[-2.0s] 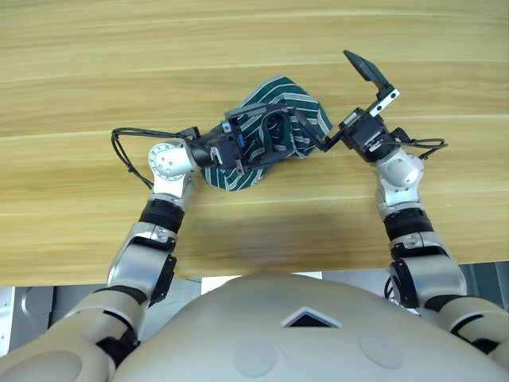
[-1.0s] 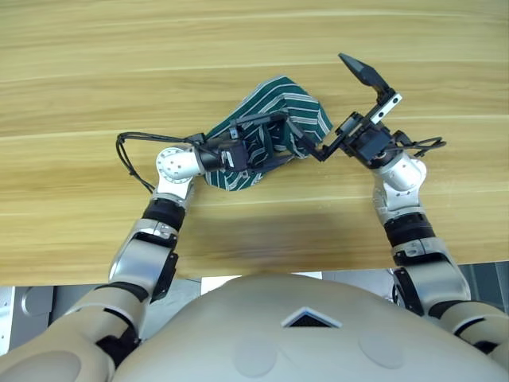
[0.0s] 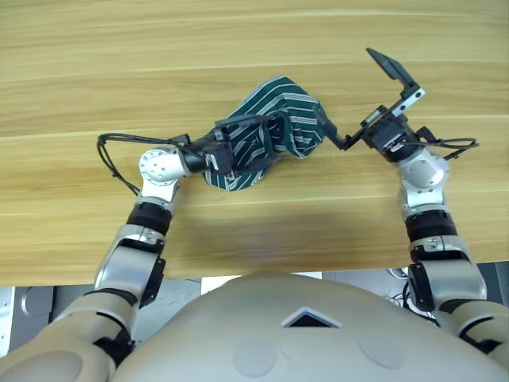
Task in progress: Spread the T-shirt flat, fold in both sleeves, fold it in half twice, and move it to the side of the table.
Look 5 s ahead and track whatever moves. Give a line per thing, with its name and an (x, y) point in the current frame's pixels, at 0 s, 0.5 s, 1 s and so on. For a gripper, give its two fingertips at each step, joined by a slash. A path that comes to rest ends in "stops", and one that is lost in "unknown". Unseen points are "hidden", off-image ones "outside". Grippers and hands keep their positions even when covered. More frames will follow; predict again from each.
green striped T-shirt: (266, 134) (265, 133) (264, 129) (260, 131) (258, 134) (258, 134) (258, 134) (258, 134) (260, 123) (278, 137) (299, 166)
left gripper: (274, 118)/(281, 157) (249, 137)/(251, 171) (223, 137)/(221, 168) (195, 129)/(194, 160) (181, 120)/(183, 153) (212, 175)/(207, 205) (208, 155)/(204, 183) (202, 170)/(200, 175) (179, 117)/(179, 122) (157, 76)/(157, 81) (173, 144)/(172, 148)
right gripper: (367, 49)/(315, 110) (333, 71)/(313, 119) (326, 84)/(321, 126) (348, 88)/(339, 130) (348, 116)/(336, 160) (334, 140)/(331, 180) (326, 132)/(324, 157) (317, 153)/(316, 158) (351, 128)/(350, 133) (422, 95)/(422, 103) (436, 113)/(437, 120)

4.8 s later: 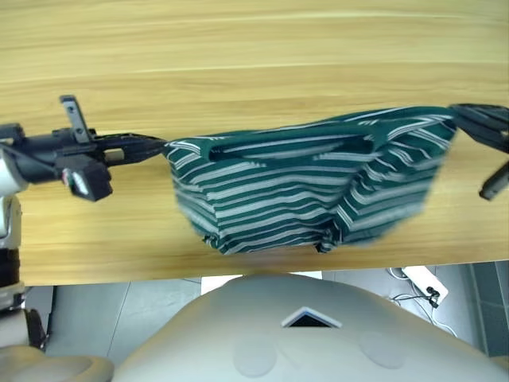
green striped T-shirt: (302, 181) (295, 144) (288, 106) (282, 99) (280, 124) stops
left gripper: (168, 142)/(167, 146) (180, 147)/(180, 151) (192, 151)/(192, 155) (204, 168)/(203, 173) (206, 193)/(205, 208) (173, 156)/(176, 182) (161, 136)/(164, 162) (173, 124)/(174, 158) (178, 135)/(178, 156) (182, 145)/(182, 154) (186, 150)/(186, 154)
right gripper: (450, 107)/(451, 114) (416, 123)/(416, 129) (382, 140)/(381, 144) (353, 171)/(352, 180) (356, 170)/(349, 199) (377, 113)/(363, 162) (385, 117)/(367, 164) (422, 56)/(379, 112) (419, 59)/(377, 115) (416, 62)/(375, 117) (413, 66)/(373, 121)

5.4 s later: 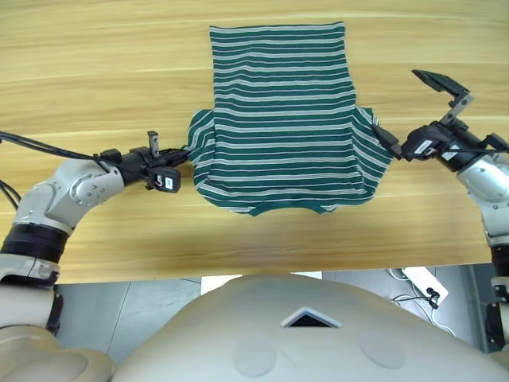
left gripper: (190, 151)/(190, 154) (185, 146)/(185, 150) (200, 130)/(200, 134) (229, 122)/(229, 126) (245, 128)/(244, 132) (255, 141)/(255, 145) (262, 138)/(260, 148) (270, 126)/(265, 147) (264, 109)/(261, 138) (261, 106)/(259, 136) (261, 105)/(259, 135)
right gripper: (411, 71)/(371, 124) (406, 76)/(367, 129) (402, 77)/(364, 130) (397, 77)/(360, 130) (395, 77)/(358, 130) (392, 78)/(355, 131) (405, 75)/(368, 127) (435, 68)/(395, 118) (425, 105)/(401, 148) (397, 131)/(388, 158) (384, 134)/(379, 152)

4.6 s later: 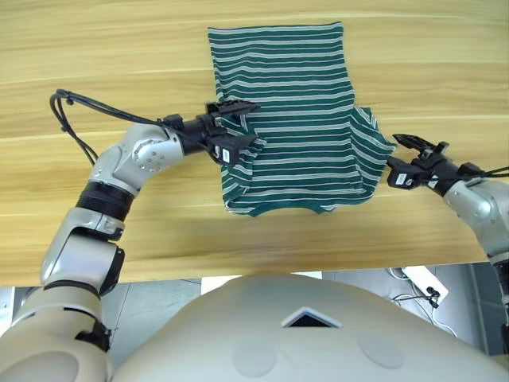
left gripper: (261, 106)/(258, 136) (261, 105)/(259, 135) (261, 104)/(260, 134) (262, 104)/(260, 134) (264, 104)/(262, 135) (265, 105)/(264, 135) (265, 106)/(264, 136) (254, 121)/(253, 151) (237, 146)/(235, 174) (220, 170)/(218, 197) (220, 187)/(218, 206)
right gripper: (393, 135)/(387, 158) (382, 134)/(377, 150) (370, 132)/(368, 142) (354, 133)/(353, 138) (320, 143)/(319, 149) (311, 122)/(304, 146) (353, 105)/(330, 149) (379, 117)/(353, 166) (373, 140)/(354, 187) (367, 163)/(355, 207) (362, 180)/(355, 211)

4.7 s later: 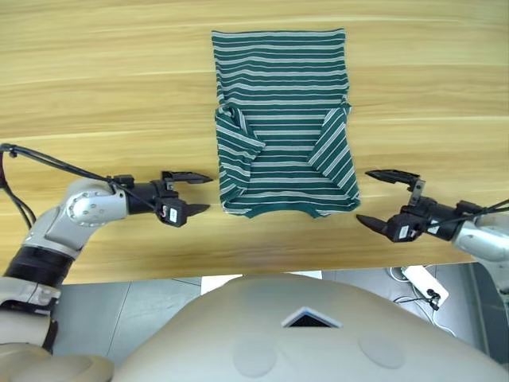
green striped T-shirt: (284, 123) (284, 123) (284, 123) (285, 139) (281, 167) (280, 127) (281, 115) (279, 111) (277, 107) (277, 111) (282, 136)
left gripper: (213, 180)/(211, 206) (224, 191)/(223, 207) (235, 203)/(235, 207) (221, 205)/(219, 210) (200, 213)/(198, 220) (208, 88)/(208, 94) (216, 68)/(216, 72) (191, 43)/(201, 47) (166, 19)/(186, 21) (146, 0)/(173, 1) (145, 0)/(168, 7)
right gripper: (365, 173)/(355, 216) (360, 185)/(355, 209) (355, 197)/(354, 201) (359, 212)/(358, 217) (375, 231)/(375, 237) (374, 107)/(373, 112) (360, 70)/(359, 75) (356, 75)/(350, 92) (353, 80)/(341, 108) (346, 104)/(330, 141) (328, 172)/(314, 209)

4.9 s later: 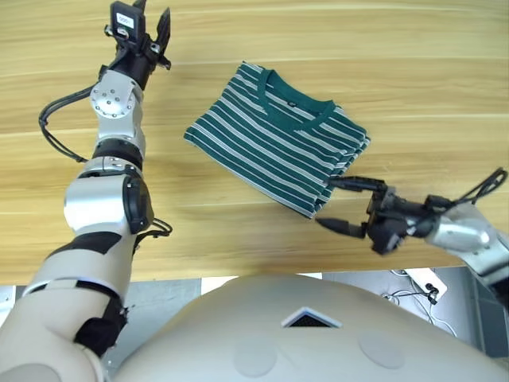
green striped T-shirt: (279, 137) (294, 133) (308, 129) (320, 126) (320, 126) (318, 127) (317, 128) (317, 128) (317, 128) (305, 154) (303, 154)
left gripper: (146, 0)/(169, 7) (144, 0)/(167, 7) (142, 0)/(166, 8) (142, 0)/(166, 9) (199, 64)/(213, 86) (255, 133)/(251, 165) (267, 156)/(259, 183) (269, 165)/(263, 182) (270, 174)/(268, 181) (251, 208)/(249, 213) (243, 176)/(242, 181)
right gripper: (327, 181)/(315, 220) (331, 136)/(310, 165) (334, 90)/(305, 111) (335, 53)/(298, 66) (344, 65)/(313, 98) (359, 132)/(346, 175) (362, 175)/(359, 207) (361, 181)/(359, 200) (359, 187)/(359, 194) (359, 210)/(359, 215) (358, 175)/(359, 181)

